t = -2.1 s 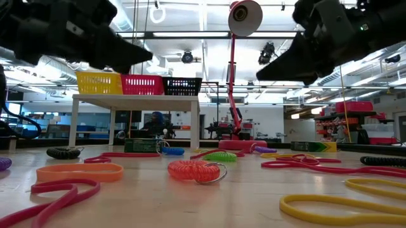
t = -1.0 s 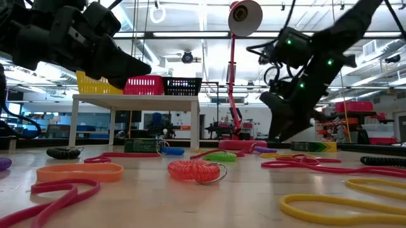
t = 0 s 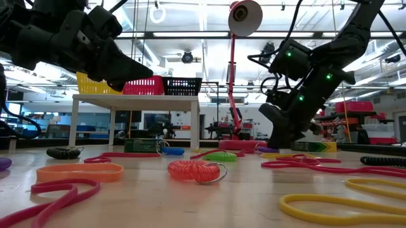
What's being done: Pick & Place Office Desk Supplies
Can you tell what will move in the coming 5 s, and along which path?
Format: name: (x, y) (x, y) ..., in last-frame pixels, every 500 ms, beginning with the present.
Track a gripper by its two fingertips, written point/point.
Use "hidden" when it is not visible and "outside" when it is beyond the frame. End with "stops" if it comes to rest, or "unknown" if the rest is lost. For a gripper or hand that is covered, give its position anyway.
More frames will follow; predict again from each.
purple coil keychain: (268, 150) (262, 132) (235, 106) (232, 151) (232, 151) (224, 133) (215, 112) (210, 94) (210, 89) (206, 105) (179, 90)
robot's left gripper: (152, 74)/(152, 73) (157, 75)/(156, 72) (188, 78)/(191, 72) (200, 105)/(205, 106) (188, 102)/(186, 100) (186, 105)/(185, 103) (186, 109)/(189, 101) (192, 95)/(192, 81) (206, 89)/(207, 78) (203, 100)/(203, 98) (177, 90)/(177, 90)
robot's right gripper: (270, 150)/(271, 150) (259, 118)/(259, 118) (235, 88)/(235, 88) (225, 102)/(227, 102) (233, 143)/(242, 144) (231, 151)/(233, 151) (216, 113)/(216, 113) (210, 85)/(211, 84) (210, 83)/(211, 82) (214, 83)/(221, 80) (216, 86)/(221, 83)

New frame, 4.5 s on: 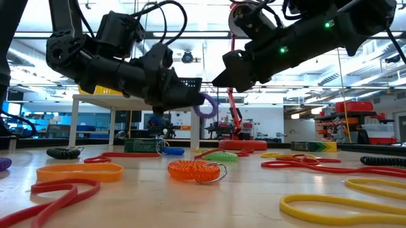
purple coil keychain: (206, 105) (179, 90) (144, 56) (119, 47) (115, 58) (115, 66) hidden hidden hidden hidden hidden
robot's left gripper: (203, 100)/(203, 98) (177, 90)/(177, 90) (140, 52)/(141, 51) (111, 36)/(112, 36) (117, 56)/(118, 56) (114, 66)/(115, 66) (107, 87)/(108, 87) (107, 86)/(109, 87) (107, 83)/(111, 84) (108, 64)/(116, 64) (132, 44)/(133, 43)
robot's right gripper: (214, 83)/(221, 80) (216, 86)/(221, 83) (212, 90)/(213, 89) (211, 90)/(211, 90) stops

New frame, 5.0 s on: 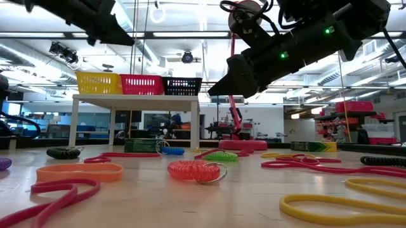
red rubber band: (121, 156) (121, 156) (121, 156) (121, 156) (121, 156) (121, 156) (121, 155) (119, 156) (122, 151) (126, 129) (140, 95)
robot's left gripper: (134, 43)/(135, 42) (140, 51)/(140, 50) (142, 61)/(141, 61) (150, 89)/(148, 88) (159, 99)/(157, 99) (126, 126)/(126, 127) (118, 155)/(117, 157) (111, 155)/(110, 156) (116, 151)/(115, 151) (133, 98)/(133, 98) (134, 57)/(134, 57)
robot's right gripper: (210, 92)/(211, 92) (207, 93)/(208, 93) (206, 98)/(207, 98) (241, 124)/(241, 124) (268, 130)/(268, 130) (259, 117)/(259, 117) stops

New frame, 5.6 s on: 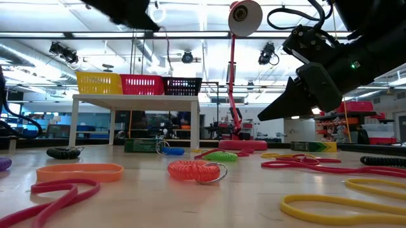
red rubber band: (161, 56) (175, 53) (180, 66) hidden hidden hidden hidden hidden hidden hidden hidden
robot's left gripper: (158, 28)/(158, 28) (171, 20)/(172, 20) (180, 51)/(180, 51) (182, 58)/(187, 59) (174, 50)/(177, 51) (187, 38)/(187, 38) (169, 45)/(169, 45) (159, 52)/(158, 51) stops
robot's right gripper: (259, 117)/(259, 117) (259, 117)/(259, 117) (259, 118)/(259, 117) (259, 118)/(259, 117) (259, 118)/(260, 118) (259, 118)/(260, 118) (259, 118)/(259, 118) (259, 117)/(259, 117) (250, 99)/(250, 99) (245, 93)/(245, 93) (334, 107)/(334, 108)

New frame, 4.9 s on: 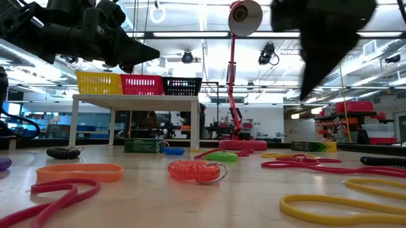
Crayola crayon box: hidden hidden hidden hidden hidden hidden hidden (282, 86) (222, 91) (199, 85) (196, 85)
robot's left gripper: (159, 54)/(159, 53) (159, 54)/(159, 53) (159, 54)/(159, 53) (159, 54)/(159, 53) (159, 54)/(159, 53) (159, 54)/(159, 53) (159, 54)/(159, 53) (161, 42)/(160, 41) (165, 58)/(165, 50) (177, 73)/(184, 50) (171, 76)/(177, 57)
robot's right gripper: (305, 101)/(305, 101) (399, 143)/(394, 137) outside/(402, 112) outside outside outside outside (286, 80)/(279, 71) (199, 96)/(215, 82) (184, 87)/(201, 75) (182, 86)/(199, 74)

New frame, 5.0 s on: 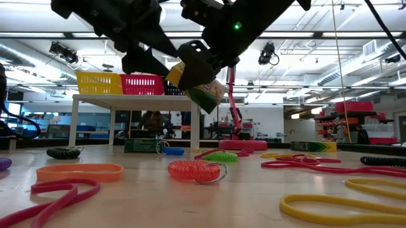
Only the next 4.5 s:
Crayola crayon box: (196, 85) (195, 84) (187, 77) (179, 69) (172, 59) (158, 57) (111, 87) (87, 111) (94, 123) (93, 124)
robot's left gripper: (171, 76)/(177, 57) (161, 75)/(167, 58) (174, 69)/(182, 47) (175, 68)/(180, 53) (173, 56)/(176, 47) (162, 42)/(162, 31) (115, 56)/(114, 52) (94, 106)/(88, 105) (102, 116)/(93, 115) (107, 100)/(99, 97)
robot's right gripper: (182, 86)/(199, 74) (180, 86)/(197, 75) (173, 80)/(191, 70) (166, 71)/(185, 63) (166, 58)/(187, 50) (160, 49)/(187, 44) (199, 65)/(212, 60) (204, 81)/(204, 81) (201, 79)/(202, 78) (199, 79)/(201, 78)

